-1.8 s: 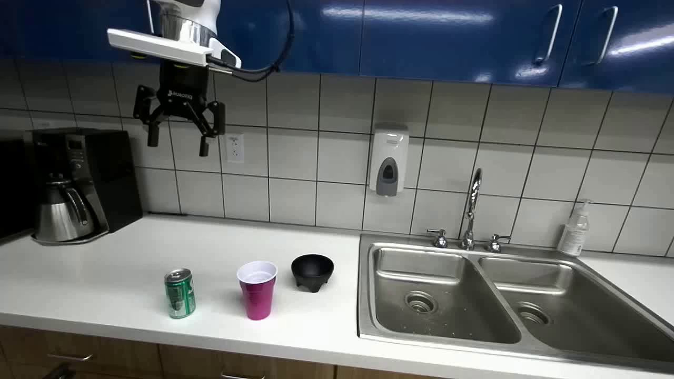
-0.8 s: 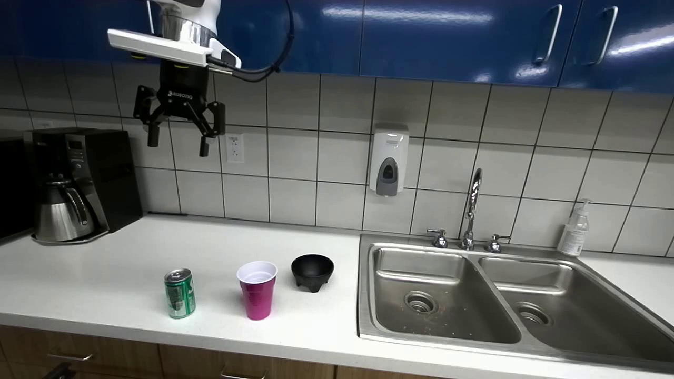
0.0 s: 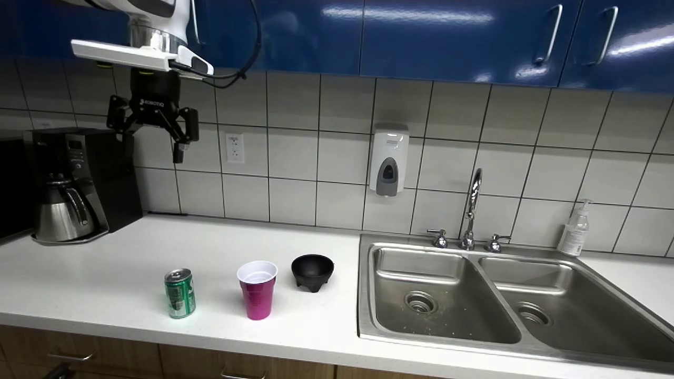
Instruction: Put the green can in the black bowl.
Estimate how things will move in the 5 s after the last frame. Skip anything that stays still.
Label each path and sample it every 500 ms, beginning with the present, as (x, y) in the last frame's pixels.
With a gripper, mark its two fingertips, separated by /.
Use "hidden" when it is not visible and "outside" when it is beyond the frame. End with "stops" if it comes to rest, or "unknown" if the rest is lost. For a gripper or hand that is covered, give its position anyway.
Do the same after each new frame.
gripper: (178, 163)/(131, 156) (170, 176)/(124, 171) (162, 193)/(117, 188) (158, 206)/(114, 201) (160, 218)/(118, 213) (165, 226)/(125, 222) (168, 244)/(130, 239) (172, 261)/(135, 256) (178, 271)/(142, 267) (187, 273)/(153, 269) (191, 278)/(158, 274)

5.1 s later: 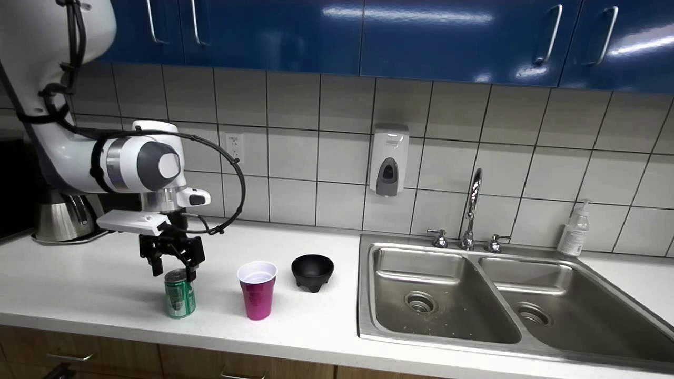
green soda can: (180, 294) (180, 294) (180, 294) (180, 294) (181, 292) (183, 281) (190, 261) (197, 245) (207, 237) (225, 235) (242, 234)
gripper: (191, 279)/(159, 275) (195, 285)/(163, 282) (196, 290)/(165, 287) (193, 294)/(170, 291) (192, 294)/(171, 292) (195, 285)/(174, 283) (202, 262)/(181, 261) (209, 243)/(188, 242) (218, 237)/(197, 236) (237, 237)/(217, 235) (253, 236)/(234, 233)

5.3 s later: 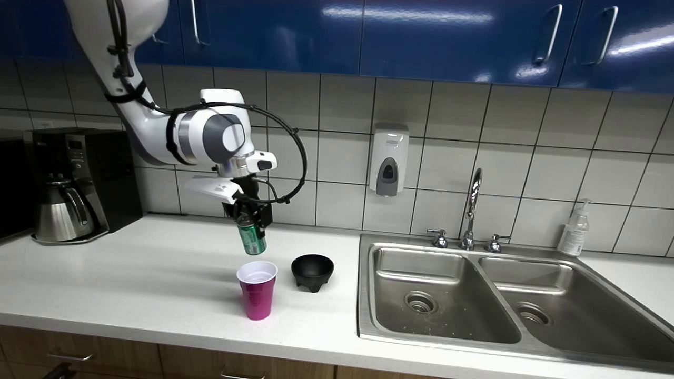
green soda can: (251, 234) (274, 242) (294, 249) (304, 253) (306, 260) (307, 265) stops
gripper: (261, 237)/(243, 233) (284, 244)/(267, 240) (304, 253)/(287, 247) (315, 256)/(299, 250) (315, 265)/(299, 259) (316, 271)/(301, 265) (319, 270)/(299, 262) (322, 265)/(299, 257) (321, 250)/(297, 243) (305, 242)/(278, 237) (282, 237)/(252, 234)

